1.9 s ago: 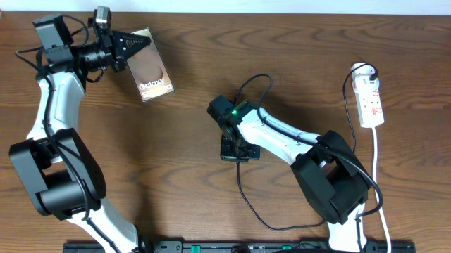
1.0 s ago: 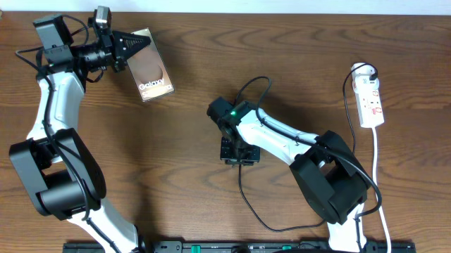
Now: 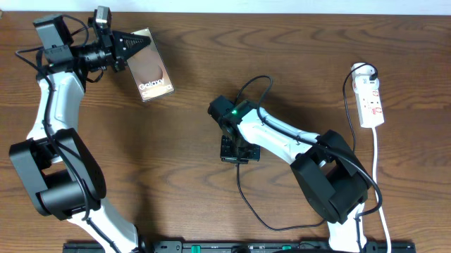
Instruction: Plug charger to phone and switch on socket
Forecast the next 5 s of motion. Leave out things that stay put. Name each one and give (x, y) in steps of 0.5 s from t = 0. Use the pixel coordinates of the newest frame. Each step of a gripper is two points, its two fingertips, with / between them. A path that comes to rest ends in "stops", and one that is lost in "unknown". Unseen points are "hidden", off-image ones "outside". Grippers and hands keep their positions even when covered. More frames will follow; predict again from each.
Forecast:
bronze Galaxy phone: (149, 65) (149, 65) (149, 65) (149, 65) (149, 65) (149, 65) (149, 65) (149, 65) (149, 65) (151, 65) (158, 66)
black charger cable: (303, 226) (301, 216) (294, 209) (301, 220) (307, 229) (307, 230) (307, 231) (306, 227) (300, 206) (291, 191) (286, 185)
robot's left gripper: (150, 41)/(150, 41) (150, 41)/(150, 41) (150, 41)/(150, 41) (150, 41)/(150, 41) (150, 41)/(150, 41) (150, 41)/(150, 41) (150, 41)/(150, 41) (150, 41)/(150, 41) (150, 41)/(150, 41) (150, 41)/(150, 41) (166, 43)/(166, 43)
robot's right gripper: (239, 163)/(239, 163) (197, 167)/(197, 167) (179, 159)/(179, 159) (230, 160)/(230, 160) (244, 167)/(244, 167) (243, 168)/(243, 168) (243, 171)/(243, 171) (242, 171)/(242, 171) (199, 137)/(199, 137) (188, 126)/(188, 126) (177, 126)/(177, 126)

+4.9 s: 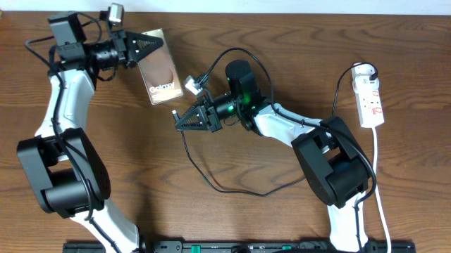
robot's right gripper: (177, 126)/(177, 126) (179, 125)/(179, 125) (178, 121)/(178, 121) (177, 115)/(177, 115) stops

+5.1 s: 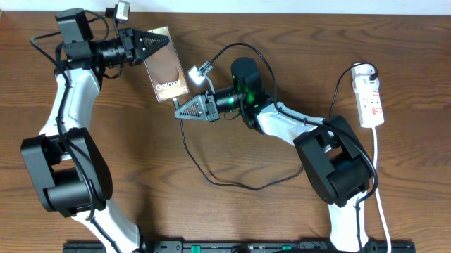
robot's left gripper: (169, 40)/(169, 40) (169, 41)/(169, 40) (169, 41)/(169, 41) (169, 41)/(169, 40) (169, 41)/(169, 41) (169, 41)/(169, 41) (170, 42)/(170, 42) (170, 42)/(170, 42) (170, 42)/(170, 42) (178, 43)/(178, 43) (173, 40)/(173, 40)

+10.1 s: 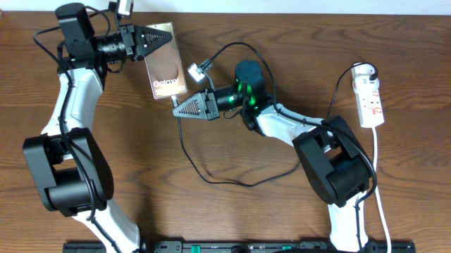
bronze Galaxy phone: (165, 60) (168, 61) (167, 61) (166, 61) (167, 60) (167, 60) (163, 59) (132, 58) (120, 60) stops
black charger cable: (283, 175) (283, 175) (284, 175) (284, 174) (284, 174) (284, 175) (285, 177) (292, 191) (310, 210) (320, 215) (321, 215)
robot's left gripper: (172, 37)/(172, 37) (176, 38)/(176, 38) (176, 38)/(176, 38) (170, 37)/(170, 36) (175, 37)/(176, 37) (175, 37)/(175, 36) (175, 36)/(175, 36) (134, 33)/(134, 33) (125, 35)/(125, 34) stops
robot's right gripper: (175, 112)/(175, 112) (174, 113)/(174, 113) (175, 113)/(175, 113) (176, 111)/(176, 111) (177, 112)/(177, 112) (175, 107)/(175, 107) (174, 104)/(174, 104) (184, 117)/(184, 117) (250, 126)/(250, 126) (263, 125)/(285, 128) (260, 119)/(283, 125)

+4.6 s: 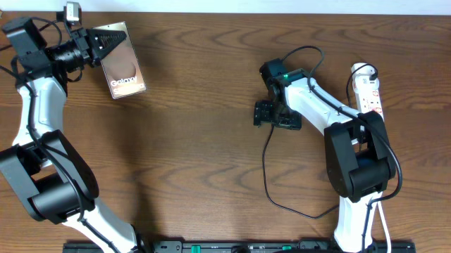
bronze Galaxy phone: (121, 60) (121, 60) (121, 60) (121, 60) (121, 60) (121, 60) (126, 61) (132, 61) (139, 54) (147, 48) (153, 50)
black charger cable: (321, 215) (321, 215) (321, 215) (319, 214) (312, 206) (304, 202) (297, 195) (291, 190) (286, 185) (283, 179) (282, 177)
robot's left gripper: (125, 35)/(125, 35) (125, 35)/(125, 35) (125, 36)/(125, 35) (125, 36)/(125, 35) (125, 36)/(125, 35) (125, 36)/(125, 35) (129, 37)/(129, 36) (138, 37)/(138, 36) (149, 33)/(149, 33) (147, 23)/(148, 22) (157, 23)/(157, 23)
robot's right gripper: (260, 124)/(288, 127) (260, 118)/(282, 126) (252, 124)/(267, 129) (258, 128)/(258, 128) (235, 119)/(235, 119) (199, 128)/(199, 128) (192, 123)/(192, 123) (182, 122)/(182, 122) (176, 113)/(176, 113) (172, 101)/(172, 101) (171, 99)/(171, 99)

